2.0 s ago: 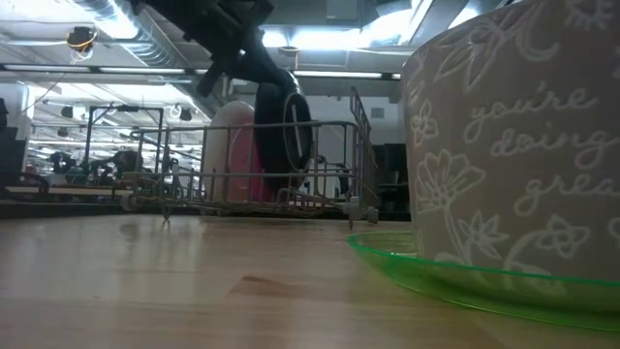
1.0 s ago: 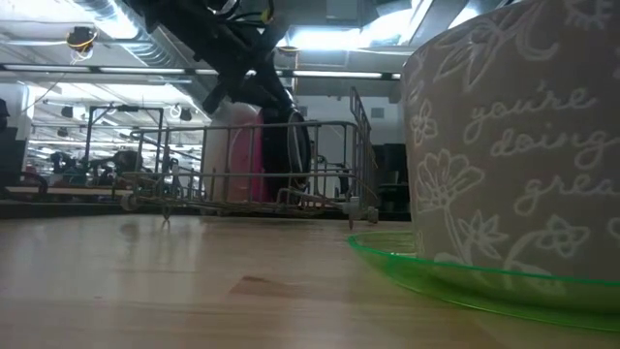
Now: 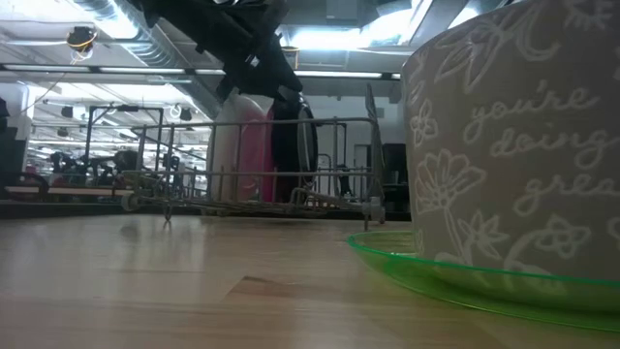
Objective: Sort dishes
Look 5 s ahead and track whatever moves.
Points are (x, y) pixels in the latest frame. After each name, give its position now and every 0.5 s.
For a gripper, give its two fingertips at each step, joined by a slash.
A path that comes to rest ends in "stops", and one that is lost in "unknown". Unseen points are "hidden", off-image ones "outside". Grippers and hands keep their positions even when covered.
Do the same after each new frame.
beige floral mug: (533, 155) (533, 155) (533, 155) (533, 155) (533, 155) (533, 155) (533, 155) (531, 155) (532, 154) (521, 152) (478, 137)
translucent green plate: (518, 274) (518, 274) (518, 274) (518, 274) (518, 274) (518, 274) (518, 274) (517, 274) (517, 274) (511, 273) (487, 265)
robot's left gripper: (292, 95)/(300, 87) (294, 91)/(300, 86) (286, 90)/(292, 87) (275, 69)/(281, 62) outside outside (272, 11)/outside outside outside stops
robot's right gripper: (516, 91)/(500, 103) (516, 91)/(500, 103) (516, 91)/(500, 103) (519, 89)/(502, 102) (558, 60)/(524, 82) (606, 13)/(545, 51) outside outside outside outside/(606, 152) (552, 124)/(543, 132)

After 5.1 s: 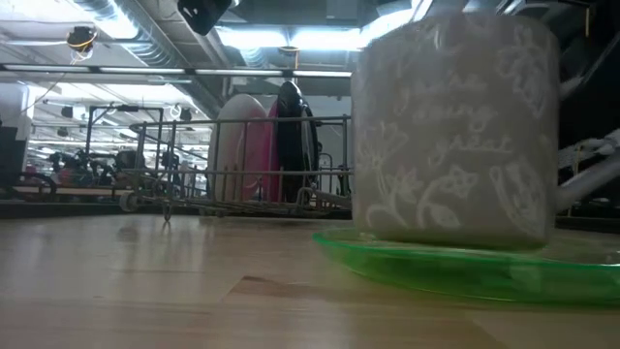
beige floral mug: (469, 134) (461, 114) (479, 143) (468, 171) (457, 178) (462, 184) (458, 186) (450, 186) (441, 193) (447, 194) (447, 194)
robot's right gripper: (548, 114)/(539, 124) (522, 78)/(517, 86) (524, 116)/(522, 118) (498, 143)/(498, 142) (483, 151)/(483, 150) (498, 169)/(497, 169) (505, 219)/(504, 220) (483, 199)/(482, 199) (480, 194)/(478, 196) (490, 193)/(484, 199) (488, 180)/(483, 186)

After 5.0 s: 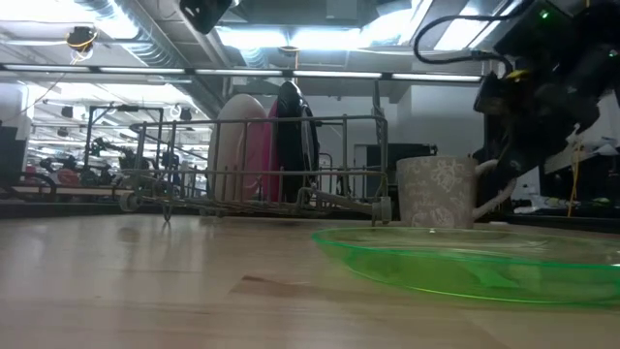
translucent green plate: (482, 264) (482, 264) (482, 264) (482, 264) (491, 264) (494, 254) (478, 210) (483, 168) (477, 87) (460, 47) (453, 62)
robot's left gripper: outside outside (294, 98)/(267, 98) (307, 195)/(274, 223) (367, 211)/(339, 242) (358, 228)/(342, 244) (343, 245)/(343, 246) (397, 140)/(397, 140) outside outside outside
robot's right gripper: (488, 180)/(483, 186) (523, 151)/(512, 163) (563, 140)/(544, 157) (554, 141)/(537, 157) (535, 122)/(518, 140) (529, 117)/(513, 135) (529, 117)/(513, 135) (517, 106)/(501, 124) (519, 103)/(501, 120) (529, 0)/(498, 26) (536, 5)/(498, 29)

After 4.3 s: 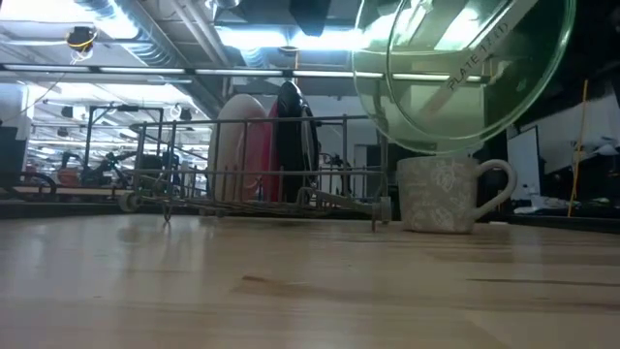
translucent green plate: (463, 41) (456, 56) (448, 70) (441, 85) (444, 85) (447, 85) (430, 66) (434, 63) (449, 54) hidden hidden
robot's left gripper: outside outside outside outside outside outside (400, 30)/(403, 13) (401, 24)/(401, 22) (401, 18)/(401, 17) outside outside
robot's right gripper: (516, 68)/(494, 88) outside/(499, 22) (533, 40)/(495, 59) (519, 63)/(481, 79) (487, 33)/(459, 50) (483, 30)/(483, 30) (466, 7)/(466, 7) outside outside outside outside

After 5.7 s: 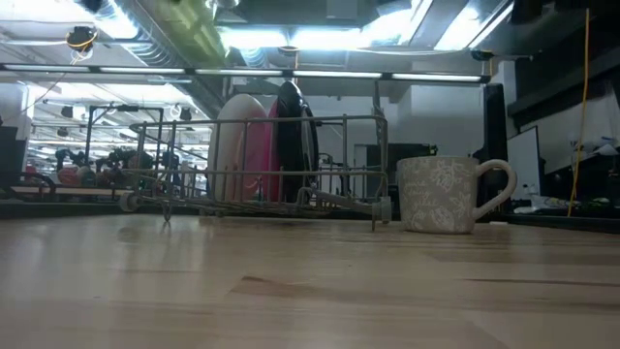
translucent green plate: (186, 14) (184, 73) (197, 107) (208, 129) (211, 144) (209, 154) (207, 158) (212, 163) stops
robot's left gripper: outside (184, 54)/(184, 54) (200, 85)/(200, 85) (217, 97)/(217, 97) (219, 110)/(219, 110) (217, 112)/(222, 110) (208, 109)/(221, 106) (206, 98)/(218, 95) (192, 28)/(199, 22) (171, 51)/(172, 43) (165, 55)/(163, 46)
robot's right gripper: outside outside outside outside outside outside outside outside outside outside/(500, 1) (495, 67)/(488, 70)

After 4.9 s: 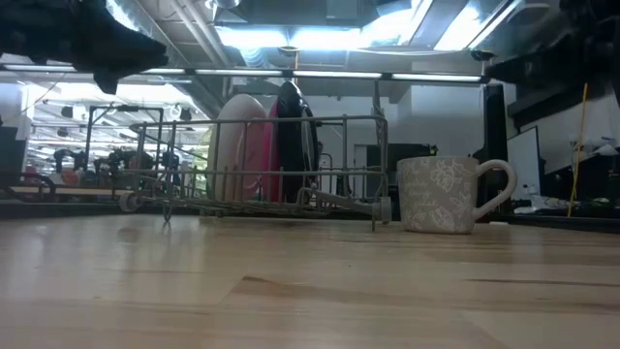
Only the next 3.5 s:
robot's left gripper: (169, 61)/(167, 51) (156, 58)/(154, 50) (155, 98)/(153, 93) stops
robot's right gripper: (495, 62)/(489, 65) (499, 80)/(492, 84) stops

